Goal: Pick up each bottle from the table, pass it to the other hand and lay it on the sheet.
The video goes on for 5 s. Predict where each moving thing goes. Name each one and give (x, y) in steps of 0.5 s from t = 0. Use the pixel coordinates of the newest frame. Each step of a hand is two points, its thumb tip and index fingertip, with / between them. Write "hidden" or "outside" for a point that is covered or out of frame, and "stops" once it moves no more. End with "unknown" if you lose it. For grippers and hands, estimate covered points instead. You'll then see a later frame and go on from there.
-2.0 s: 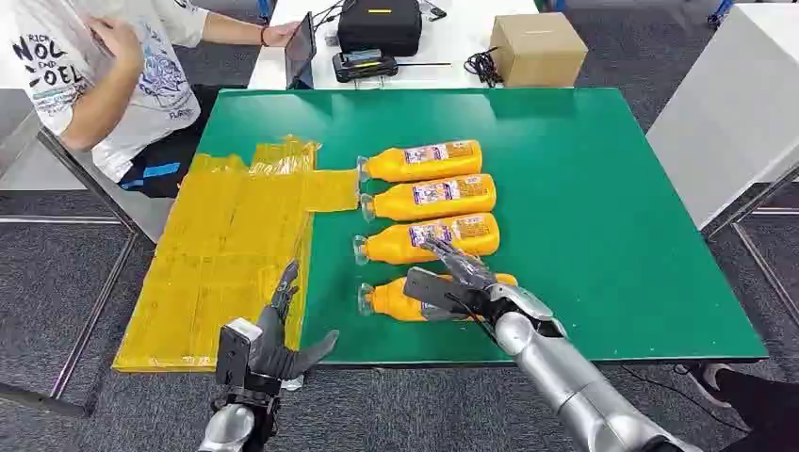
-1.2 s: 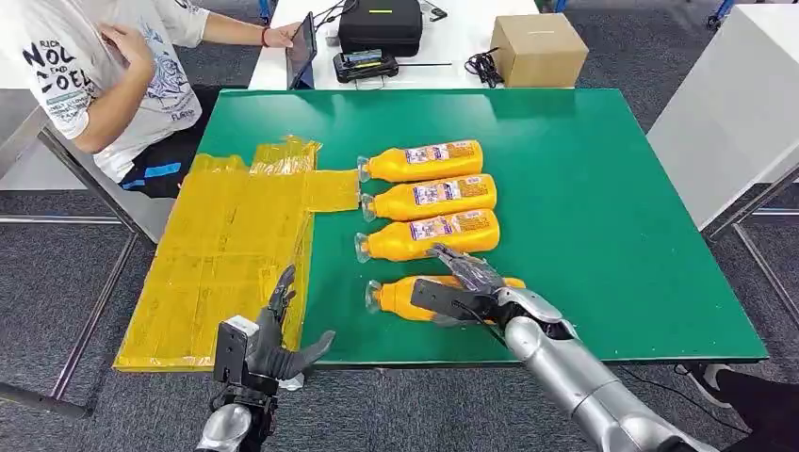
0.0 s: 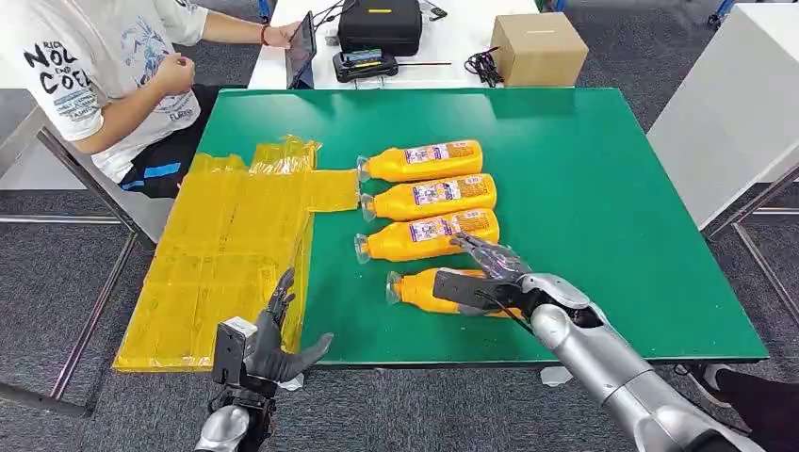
orange detergent bottle: (467, 295) (467, 295) (467, 295) (467, 295) (467, 292) (467, 288) (441, 291) (420, 285) (436, 260) (377, 280) (318, 293)
left robot hand: (331, 335)/(292, 268) (327, 334)/(288, 268) (326, 336)/(287, 270) (327, 337)/(289, 272) (331, 338)/(294, 274) (335, 340)/(298, 275) (333, 337)/(296, 272) (323, 332)/(288, 265) (315, 327)/(285, 253) (334, 328)/(308, 250) (338, 332)/(311, 255)
right robot hand: (459, 308)/(453, 236) (473, 311)/(462, 238) (489, 316)/(475, 245) (498, 325)/(483, 256) (496, 325)/(481, 258) (491, 318)/(476, 256) (466, 325)/(457, 269) (435, 328)/(442, 266) (428, 308)/(464, 247) (376, 332)/(405, 270) (338, 352)/(351, 280)
human hand on the left: (178, 55)/(190, 62) (196, 55)/(210, 61) (253, 50)/(269, 56) (267, 56)/(287, 62) (258, 59)/(278, 68) (207, 59)/(220, 67) (201, 52)/(203, 67) (211, 57)/(221, 69) (245, 64)/(266, 71) (266, 66)/(289, 72) (259, 67)/(282, 74)
human hand on the right: (291, 45)/(302, 25) (297, 25)/(303, 30) (297, 25)/(303, 30) (297, 25)/(303, 30) (297, 25)/(303, 30) (297, 26)/(303, 31) (294, 34)/(302, 28) (292, 38)/(300, 26) (296, 24)/(302, 30) stops

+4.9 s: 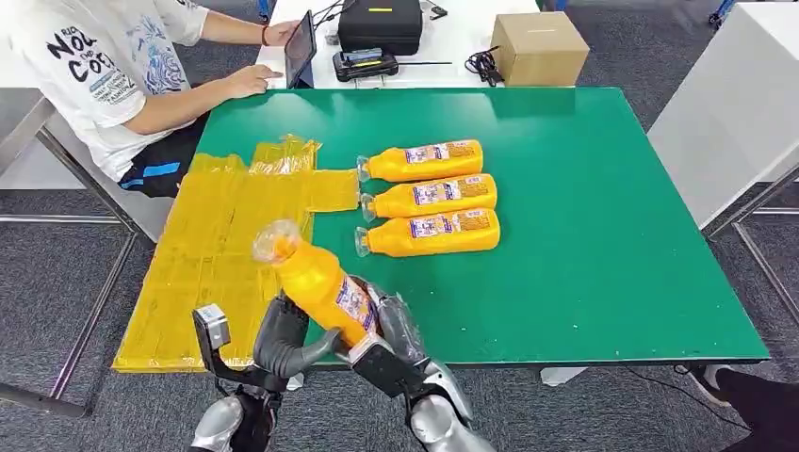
orange detergent bottle: (322, 290) (300, 306) (291, 316) (293, 321) (295, 321) (292, 319) (276, 303) (250, 279) (242, 276) (233, 272) (230, 272)
left robot hand: (338, 331)/(310, 255) (338, 335)/(315, 258) (323, 335)/(305, 260) (320, 332)/(303, 282) (322, 333)/(308, 285) (313, 322)/(298, 278) (299, 303)/(275, 262) (281, 284)/(252, 246) (268, 287)/(258, 248) (255, 289)/(264, 251) (255, 293)/(271, 247)
right robot hand: (340, 350)/(355, 277) (330, 363)/(335, 292) (320, 371)/(325, 300) (320, 372)/(328, 303) (317, 372)/(331, 300) (358, 334)/(366, 259) (399, 312)/(398, 228) (422, 311)/(412, 215) (421, 307)/(405, 208) (420, 302)/(397, 200) (416, 303)/(390, 199)
human hand on the left: (260, 67)/(282, 74) (258, 67)/(281, 74) (263, 62)/(286, 69) (262, 62)/(285, 70) (261, 64)/(282, 72) (265, 56)/(287, 63) (267, 51)/(290, 57) (268, 52)/(292, 58) (272, 54)/(295, 59) (275, 57)/(298, 61) (269, 61)/(292, 67)

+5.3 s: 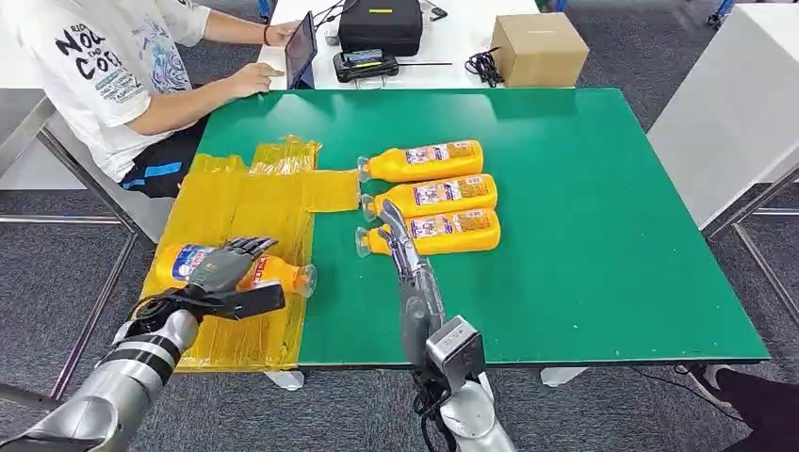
orange detergent bottle: (231, 272) (232, 275) (230, 267) (231, 245) (237, 204) (243, 162) (245, 154) stops
orange detergent bottle: (429, 232) (429, 232) (429, 232) (431, 238) (435, 254) (439, 269) (444, 290) stops
orange detergent bottle: (431, 197) (431, 197) (431, 197) (431, 197) (431, 197) (431, 197) (431, 198) (434, 208) (439, 221) stops
orange detergent bottle: (422, 161) (422, 161) (422, 161) (422, 161) (422, 161) (422, 161) (422, 161) (422, 161) (425, 165) (433, 176) (427, 174)
left robot hand: (260, 297)/(276, 241) (265, 310)/(275, 238) (258, 265)/(228, 197) (252, 247)/(195, 184) (250, 268)/(184, 214) (248, 289)/(173, 244) (259, 301)/(184, 253) (260, 306)/(187, 258) (261, 308)/(190, 260) (263, 310)/(196, 262) (268, 313)/(206, 265)
right robot hand: (413, 306)/(385, 201) (402, 297)/(366, 197) (392, 299)/(364, 204) (394, 301)/(387, 211) (415, 306)/(447, 219) (437, 310)/(507, 227) (428, 322)/(498, 243) (414, 329)/(458, 252) (422, 319)/(450, 245) (433, 321)/(443, 243) (469, 313)/(467, 240)
human hand on the left: (262, 65)/(283, 72) (215, 109)/(232, 121) (187, 181)/(192, 205) (201, 230)/(201, 260) (277, 243)/(284, 269) (354, 256)/(368, 278) (372, 232)/(391, 251) (380, 189)/(401, 203) (392, 196)/(406, 216) (396, 165)/(406, 186) (356, 122)/(373, 130)

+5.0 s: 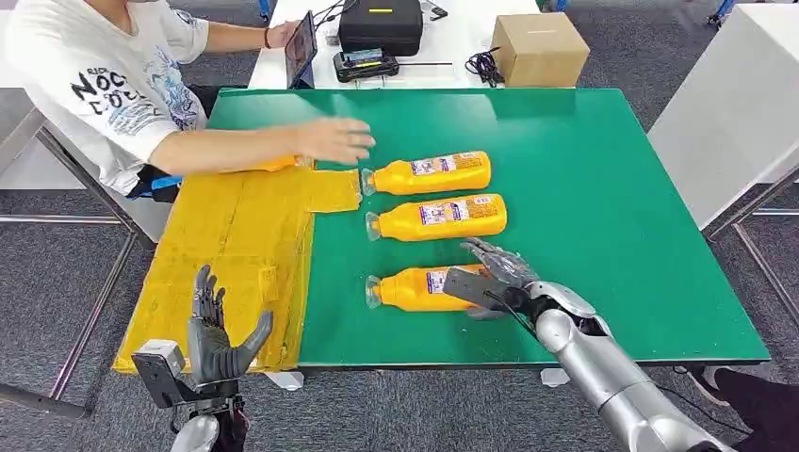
orange detergent bottle: (447, 288) (446, 287) (440, 285) (428, 274) (422, 260) (417, 246) (407, 238) (382, 256) (353, 272) (321, 291) (298, 311)
left robot hand: (268, 313)/(206, 265) (270, 314)/(208, 267) (273, 310)/(213, 264) (275, 307)/(218, 264) (272, 309)/(214, 265) (270, 310)/(210, 266) (272, 311)/(215, 265) (294, 311)/(251, 254) (311, 314)/(278, 250) (317, 323)/(286, 256) (313, 328)/(283, 263)
right robot hand: (469, 313)/(467, 240) (482, 317)/(479, 245) (484, 317)/(477, 252) (467, 307)/(463, 254) (455, 304)/(465, 248) (443, 301)/(466, 243) (429, 301)/(462, 241) (407, 316)/(436, 256) (382, 331)/(406, 270) (355, 348)/(372, 285) (335, 365)/(348, 302)
human hand on the left: (356, 122)/(373, 130) (179, 86)/(193, 96) (185, 150)/(190, 165) stops

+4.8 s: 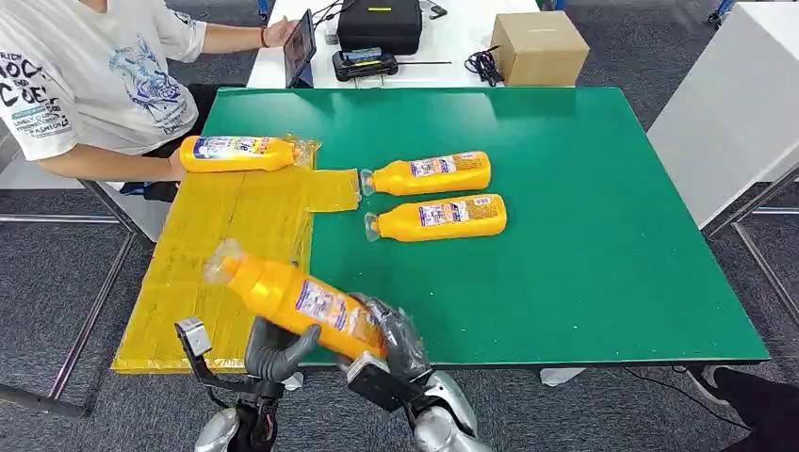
orange detergent bottle: (303, 306) (289, 319) (286, 323) (281, 318) (258, 297) (232, 271) (205, 245) (198, 254) (202, 263) (207, 271) (208, 271)
left robot hand: (316, 327)/(287, 261) (309, 328)/(278, 265) (305, 326)/(285, 274) (305, 321)/(283, 273) (281, 302)/(266, 253) (251, 280)/(246, 229) (221, 258)/(226, 205) (217, 268)/(227, 220) (222, 279)/(233, 234) (228, 287)/(240, 245) (235, 290)/(246, 242)
right robot hand: (341, 358)/(355, 295) (326, 375)/(339, 312) (320, 378)/(334, 317) (317, 376)/(328, 310) (344, 359)/(347, 280) (380, 338)/(371, 245) (415, 316)/(396, 209) (419, 314)/(393, 204) (410, 316)/(381, 209) (401, 317)/(370, 215) (397, 316)/(368, 217)
human hand on the left: (184, 150)/(188, 165) (184, 150)/(188, 165) (184, 150)/(188, 165) (184, 150)/(188, 165) (183, 150)/(188, 165) (183, 150)/(188, 165) (182, 150)/(188, 165) (182, 150)/(188, 165) (178, 124)/(188, 138) (174, 92)/(187, 104) (373, 204)/(382, 227)

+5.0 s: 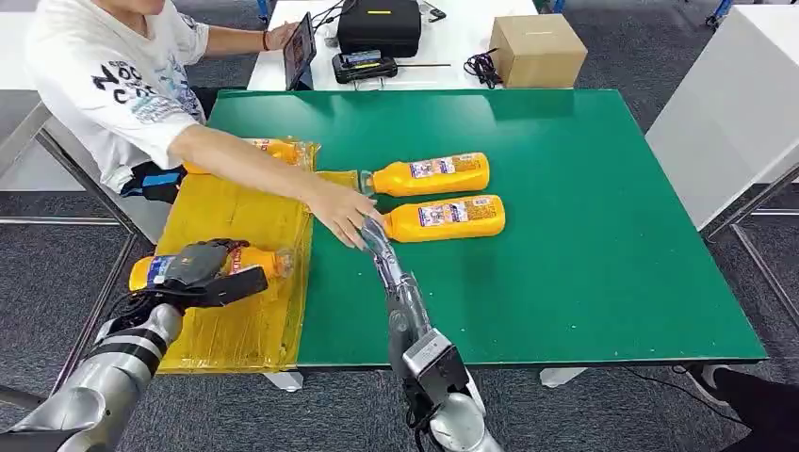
orange detergent bottle: (208, 271) (213, 277) (212, 278) (211, 278) (211, 270) (216, 227) (233, 184) stops
orange detergent bottle: (438, 218) (459, 283) stops
left robot hand: (235, 290)/(246, 242) (256, 291)/(250, 234) (234, 261)/(205, 212) (203, 234)/(140, 193) (194, 240)/(108, 206) (209, 273)/(127, 237) (223, 278)/(146, 240) (231, 278)/(159, 239) (237, 277)/(168, 238) (243, 276)/(176, 237) (249, 275)/(184, 236)
right robot hand: (397, 316)/(368, 217) (387, 318)/(357, 220) (383, 310)/(359, 222) (366, 310)/(369, 224) (379, 290)/(417, 208) (432, 268)/(462, 201) (436, 304)/(442, 232) (451, 307)/(446, 234) (461, 310)/(449, 240) (469, 314)/(451, 247) (477, 318)/(454, 253)
human hand on the left: (373, 204)/(382, 227) (378, 266)/(387, 300) (375, 192)/(384, 219) (264, 125)/(273, 143) (183, 212)/(174, 235) (170, 200)/(159, 234) (193, 157)/(186, 185) (184, 148)/(186, 167) stops

